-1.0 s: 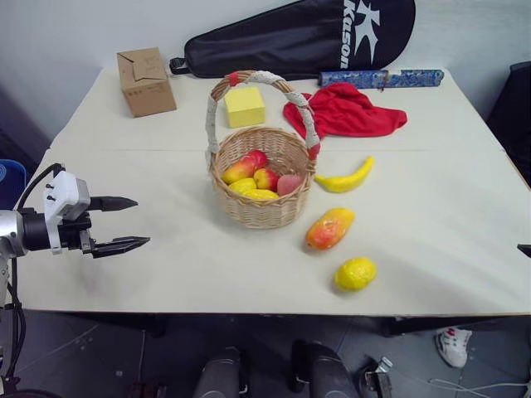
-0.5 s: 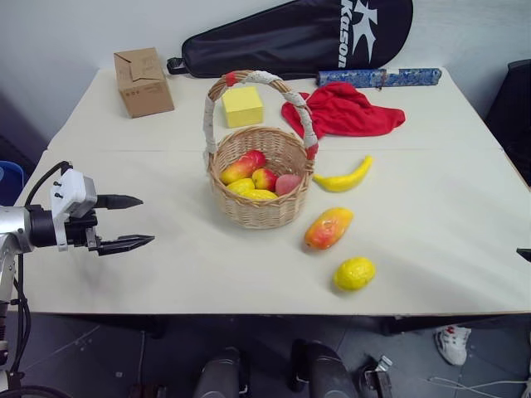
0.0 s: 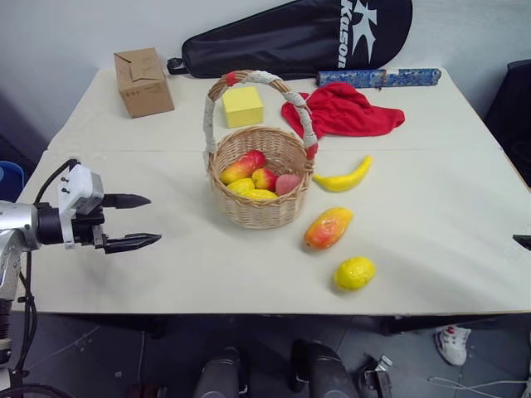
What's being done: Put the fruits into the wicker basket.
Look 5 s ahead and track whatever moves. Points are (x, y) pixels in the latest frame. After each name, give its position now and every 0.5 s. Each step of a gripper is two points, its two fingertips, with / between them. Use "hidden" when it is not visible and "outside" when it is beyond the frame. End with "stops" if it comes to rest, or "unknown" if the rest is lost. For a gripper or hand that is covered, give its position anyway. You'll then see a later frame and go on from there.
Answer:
yellow lemon: (355, 274) (354, 273) (329, 249) (270, 190) (254, 172) (250, 171) (245, 172) (244, 172) (247, 170) (248, 168) (243, 168)
red-yellow mango: (329, 228) (329, 228) (328, 227) (326, 225) (328, 225) (321, 223) (312, 218) (286, 192) (252, 159) (261, 173) (256, 174)
yellow banana: (348, 179) (348, 179) (347, 178) (345, 176) hidden (339, 175) (333, 173) (333, 173) (333, 173) hidden hidden
wicker basket: (261, 162) (261, 162) (260, 161) (257, 158) (259, 157) (253, 158) (246, 158) (246, 158) (248, 157) (249, 156) (244, 157)
left gripper: (152, 201)/(162, 236) (230, 205)/(224, 254) (240, 200)/(232, 251) (211, 171)/(214, 219) (205, 166)/(210, 214) (215, 172)/(218, 219) (223, 168)/(227, 218) (207, 162)/(214, 210) (185, 154)/(195, 199) (190, 154)/(201, 200) (199, 154)/(210, 202)
right gripper: (529, 197)/(512, 237) (398, 232)/(401, 273) (322, 229)/(327, 267) (267, 173)/(260, 210) (269, 157)/(258, 190) (327, 191)/(327, 233) (306, 203)/(313, 237) (281, 178)/(276, 208) (263, 135)/(246, 169) (292, 142)/(280, 172) (310, 154)/(305, 177)

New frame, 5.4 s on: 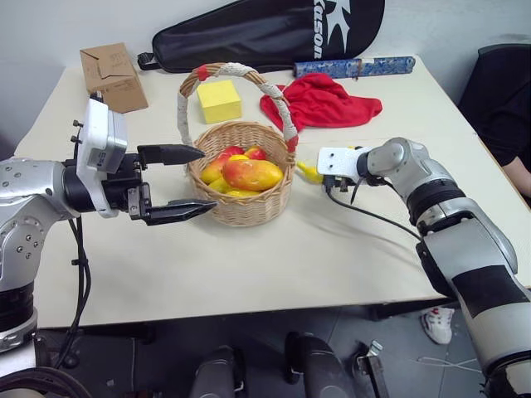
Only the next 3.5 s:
yellow lemon: (239, 168) (241, 168) (243, 169) (243, 167) (237, 167) (241, 166) (347, 128) (419, 156)
red-yellow mango: (252, 174) (256, 174) (257, 174) (256, 173) (250, 174) (257, 172) (348, 136) (420, 166)
yellow banana: (330, 170) (323, 213) (214, 133) (222, 151) (217, 152) (218, 154) (322, 102) (400, 128)
wicker basket: (240, 158) (242, 157) (244, 157) (243, 155) (237, 156) (244, 155) (353, 113) (429, 147)
left gripper: (206, 154)/(217, 203) (198, 147)/(211, 194) (179, 141)/(192, 187) (178, 144)/(193, 192) (189, 145)/(202, 192) (203, 129)/(215, 179) (216, 125)/(227, 172) (236, 122)/(243, 168)
right gripper: (324, 164)/(325, 181) (323, 209)/(320, 225) (222, 131)/(216, 150) (233, 135)/(227, 169) (320, 137)/(302, 154) (290, 133)/(279, 137) (404, 107)/(396, 113) (474, 150)/(467, 154)

